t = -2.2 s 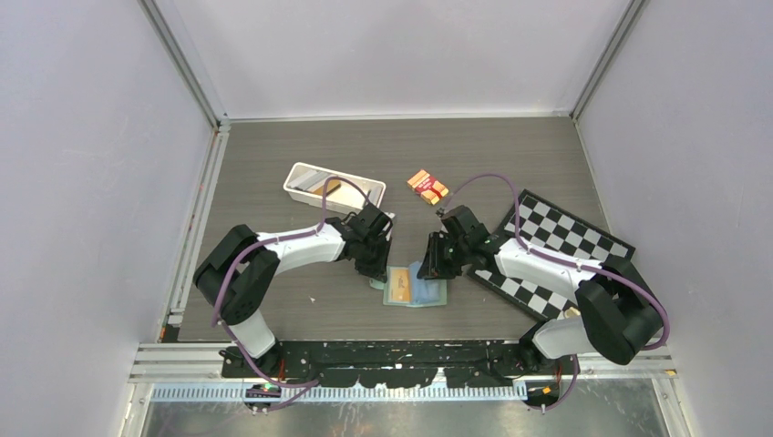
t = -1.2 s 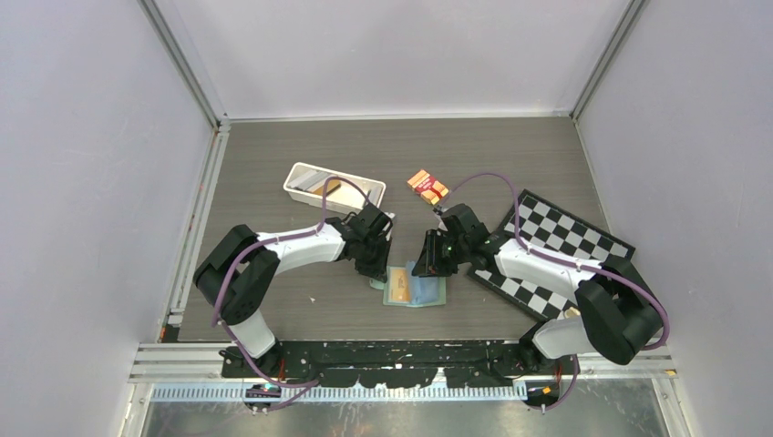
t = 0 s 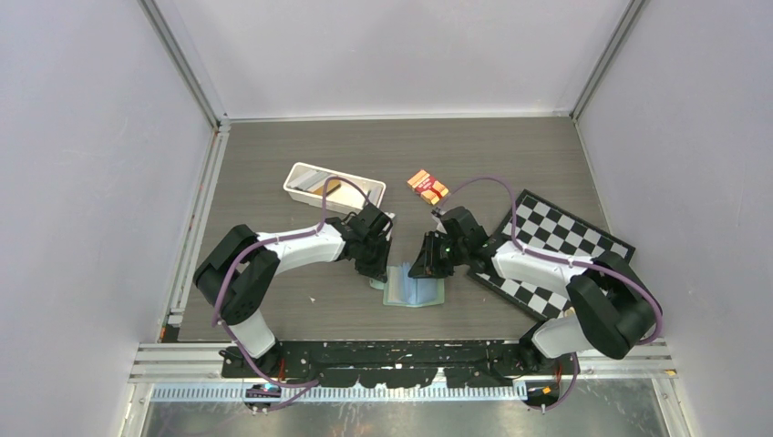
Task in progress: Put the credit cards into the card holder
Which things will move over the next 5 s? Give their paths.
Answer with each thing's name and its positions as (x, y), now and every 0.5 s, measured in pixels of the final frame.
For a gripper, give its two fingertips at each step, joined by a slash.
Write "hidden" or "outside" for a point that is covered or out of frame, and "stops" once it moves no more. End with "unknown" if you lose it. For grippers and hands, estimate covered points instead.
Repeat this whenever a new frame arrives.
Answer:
robot's left gripper: (385, 279)/(386, 279) (385, 279)/(386, 279) (385, 279)/(386, 279) (363, 246)/(385, 253) (314, 172)/(344, 183) (311, 173)/(338, 189) (311, 174)/(329, 186) (314, 176)/(325, 183) (315, 176)/(323, 181) (318, 177)/(321, 179) (322, 177)/(324, 177)
robot's right gripper: (410, 274)/(413, 275) (414, 278)/(417, 278) (439, 280)/(442, 280) (443, 267)/(453, 268) (444, 262)/(460, 263) stops

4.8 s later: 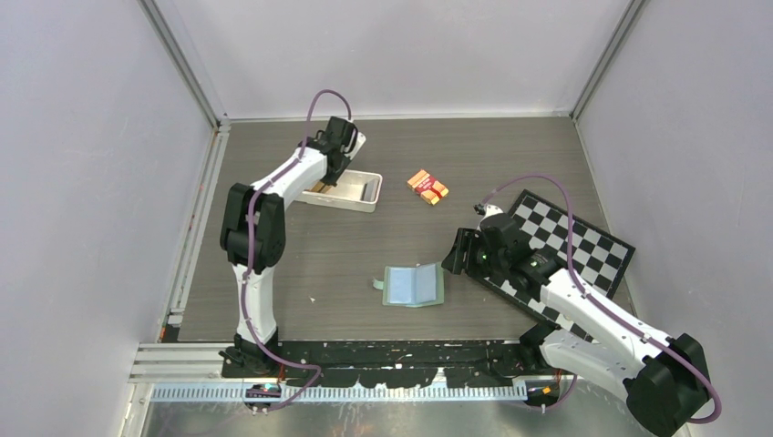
orange card with black stripe: (322, 185) (325, 185) (350, 195) (391, 216) (354, 171) (346, 176) (338, 178) (328, 180) stops
robot's left gripper: (321, 177)/(323, 179) (324, 177)/(325, 178) (344, 185)/(345, 186) (386, 212)/(387, 213) (352, 168)/(353, 168) (344, 173)/(345, 173) (336, 176)/(337, 176) (323, 175)/(324, 175) (317, 182)/(321, 183) stops
robot's right gripper: (444, 264)/(461, 265) (443, 264)/(460, 265) (434, 252)/(450, 252) (414, 233)/(425, 234) (416, 228)/(427, 229) (426, 233)/(439, 232) stops

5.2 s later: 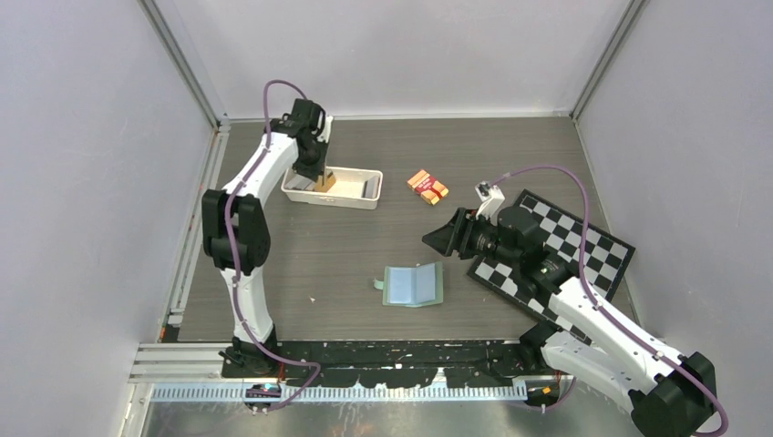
orange credit card: (327, 183) (328, 182) (328, 180) (327, 179) (327, 177) (337, 179) (355, 185) (376, 194) (404, 233) (411, 246) (415, 262)
robot's left gripper: (315, 178)/(316, 179) (322, 179)/(323, 179) (315, 183)/(318, 184) (317, 186)/(317, 186) (313, 184)/(314, 184) (312, 175)/(313, 175) (303, 160)/(304, 160) (368, 207)/(368, 207) (395, 246)/(395, 246) (395, 246)/(397, 249) (373, 240)/(393, 247)
robot's right gripper: (424, 238)/(438, 237) (423, 238)/(436, 238) (423, 238)/(436, 238) (423, 238)/(436, 238) (423, 238)/(436, 237) (423, 238)/(436, 237) (424, 240)/(438, 239) (423, 225)/(437, 220) (419, 243)/(430, 236) (416, 245)/(416, 245) (422, 272)/(422, 272)

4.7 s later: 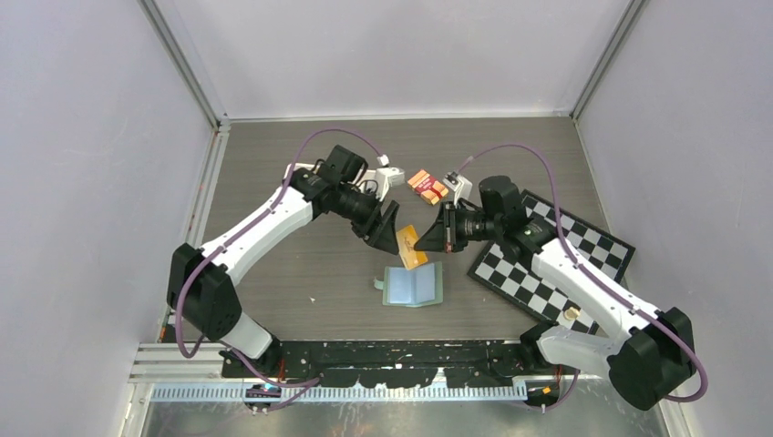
orange credit card: (411, 246) (417, 268) (422, 281) (421, 285) (418, 286) stops
robot's left gripper: (388, 240)/(398, 250) (372, 246)/(392, 253) (378, 260)/(394, 264) (376, 272)/(389, 275) (379, 275)/(388, 277) stops
robot's right gripper: (417, 246)/(417, 246) (422, 273)/(422, 273) (427, 282)/(427, 282) (425, 285)/(425, 285) (424, 286)/(424, 286) (422, 284)/(422, 284) (421, 283)/(421, 283) (419, 283)/(419, 283) (422, 285)/(422, 285) (417, 285)/(417, 285) (420, 289)/(425, 291)

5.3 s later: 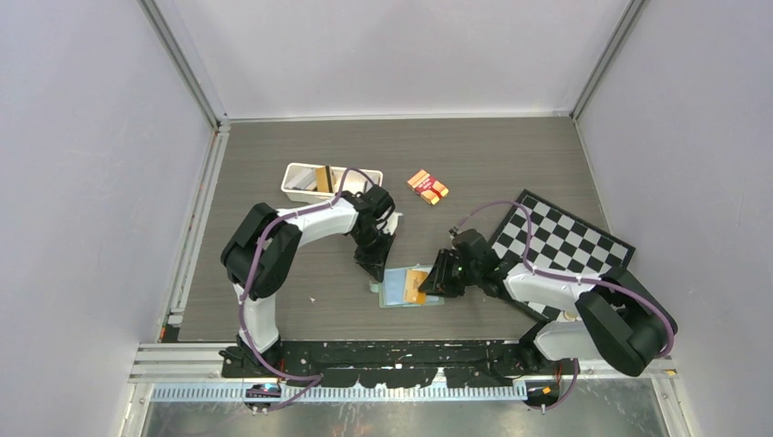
orange credit card: (415, 286) (407, 286) (401, 286) stops
robot's right gripper: (420, 289)/(425, 291) (410, 287)/(415, 289) (402, 287)/(408, 288) (402, 278)/(414, 279) (421, 277)/(432, 278) (424, 280)/(433, 281) (426, 283)/(435, 283) (413, 289)/(421, 290) (399, 284)/(407, 285) (421, 282)/(432, 283) (428, 286)/(440, 287)

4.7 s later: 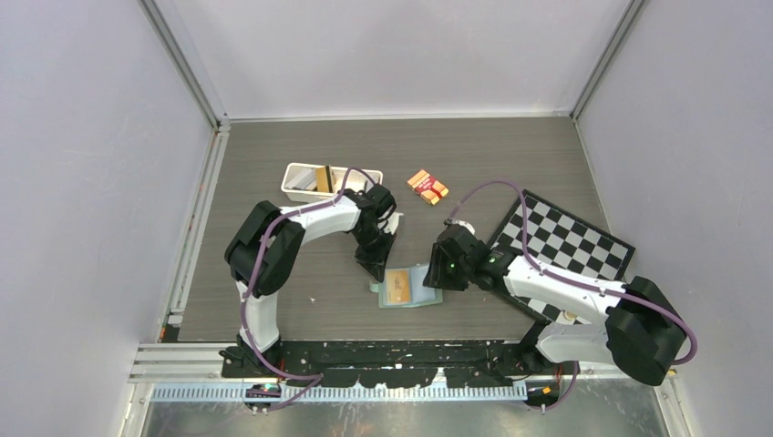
green card holder with blue sleeves: (411, 287) (411, 287) (411, 287) (411, 287) (411, 287) (411, 287) (411, 287) (413, 289) (413, 289) (411, 287) (405, 265)
orange credit card: (399, 286) (399, 286) (399, 286) (399, 286) (398, 286) (398, 286) (399, 286) (402, 287) (402, 287) (400, 286) (391, 264)
robot's left gripper: (382, 279)/(382, 279) (382, 279)/(382, 279) (382, 279)/(382, 279) (382, 279)/(382, 279) (382, 279)/(382, 279) (382, 279)/(382, 279) (382, 279)/(383, 279) (389, 275)/(390, 275) (390, 271)/(391, 271) (381, 269)/(385, 270) (369, 247)/(383, 245)
robot's right gripper: (425, 283)/(437, 285) (429, 285)/(440, 286) (428, 282)/(433, 283) (427, 284)/(434, 285) (413, 290)/(422, 291) (400, 288)/(408, 289) (407, 281)/(420, 282) (420, 283)/(437, 284) (431, 282)/(450, 286) (421, 283)/(428, 286) (414, 262)/(414, 262)

